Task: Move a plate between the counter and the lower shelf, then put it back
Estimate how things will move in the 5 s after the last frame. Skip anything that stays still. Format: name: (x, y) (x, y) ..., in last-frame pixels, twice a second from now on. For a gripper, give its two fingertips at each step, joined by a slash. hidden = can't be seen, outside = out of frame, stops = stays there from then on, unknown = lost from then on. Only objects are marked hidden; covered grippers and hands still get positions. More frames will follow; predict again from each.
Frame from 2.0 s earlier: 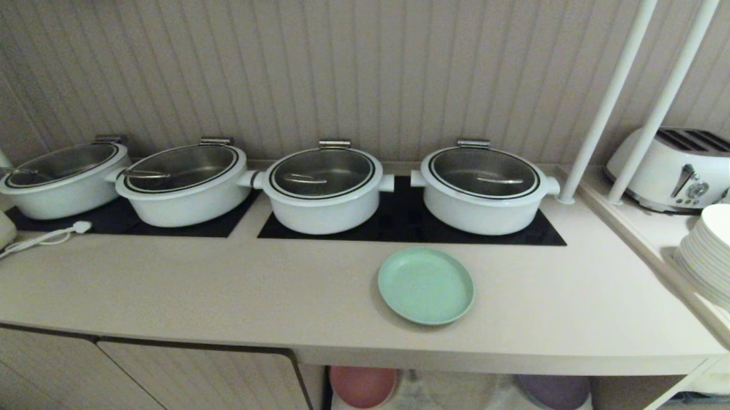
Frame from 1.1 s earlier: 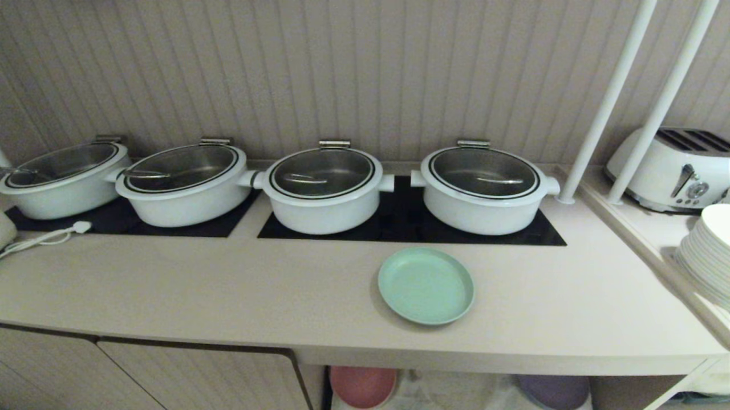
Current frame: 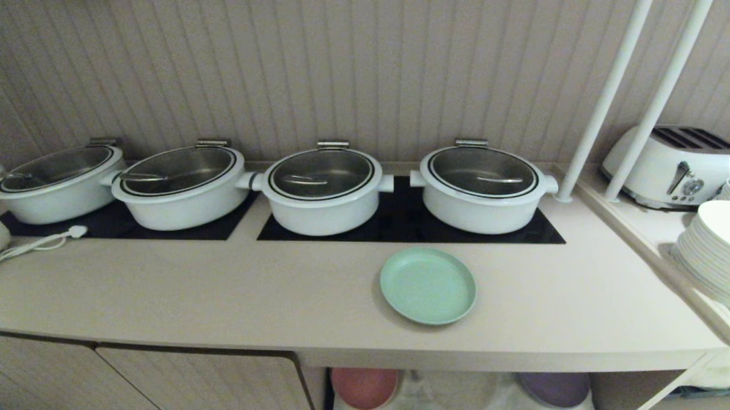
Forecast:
green plate: (428, 286) (464, 286) (471, 286) stops
robot's right gripper: outside outside outside outside outside outside outside (654, 255)/(656, 254) (576, 276)/(578, 275) (538, 275)/(540, 275) (519, 282)/(521, 282)

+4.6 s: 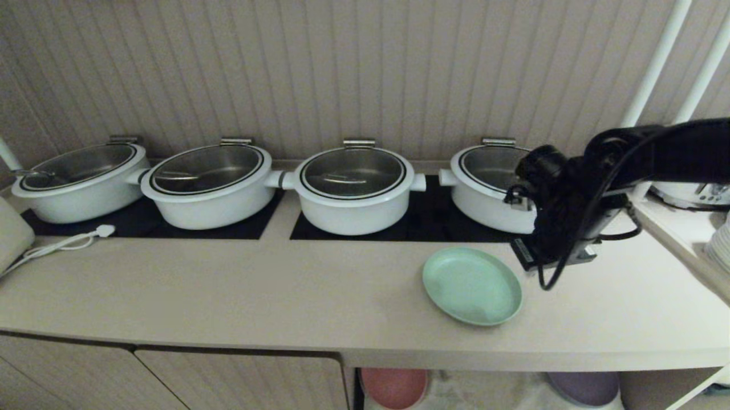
robot's right gripper: (531, 276)/(533, 275) (518, 281)/(520, 281) (518, 280)/(529, 280) (507, 281)/(543, 280) (495, 278)/(539, 277) (486, 277)/(532, 279) (483, 282)/(530, 284) (482, 281)/(529, 284) (492, 282)/(519, 284) (502, 282)/(507, 282) (506, 286)/(511, 286)

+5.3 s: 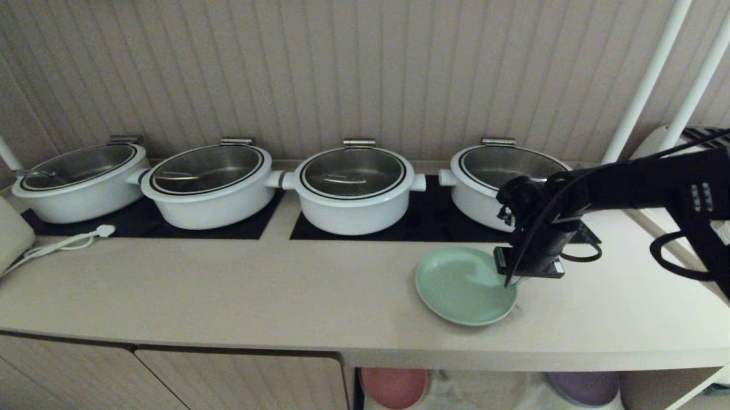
green plate: (465, 286) (479, 292) (500, 304) (525, 328) (552, 371) (562, 393) (569, 407) stops
robot's right gripper: (511, 284)/(515, 284) (527, 281)/(531, 281) (554, 293)/(557, 293) (590, 322)/(594, 322) (626, 377)/(631, 378) outside outside outside outside outside outside

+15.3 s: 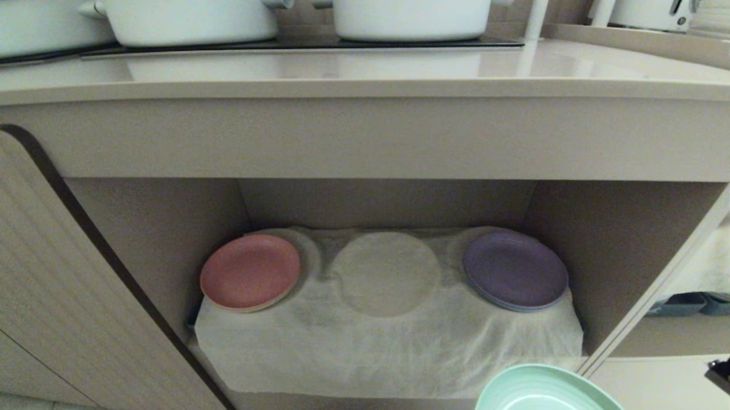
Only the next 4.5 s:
green plate: (552, 409) (538, 408) (523, 396) (499, 372) (473, 346) (449, 336) (430, 315) (411, 301) (402, 291) (395, 287)
robot's right gripper: outside outside outside (564, 375)/(567, 377) (532, 353)/(535, 355) (507, 344)/(510, 346) (484, 325)/(487, 326) (464, 312)/(467, 314) (452, 303)/(454, 304) (442, 301)/(444, 303)

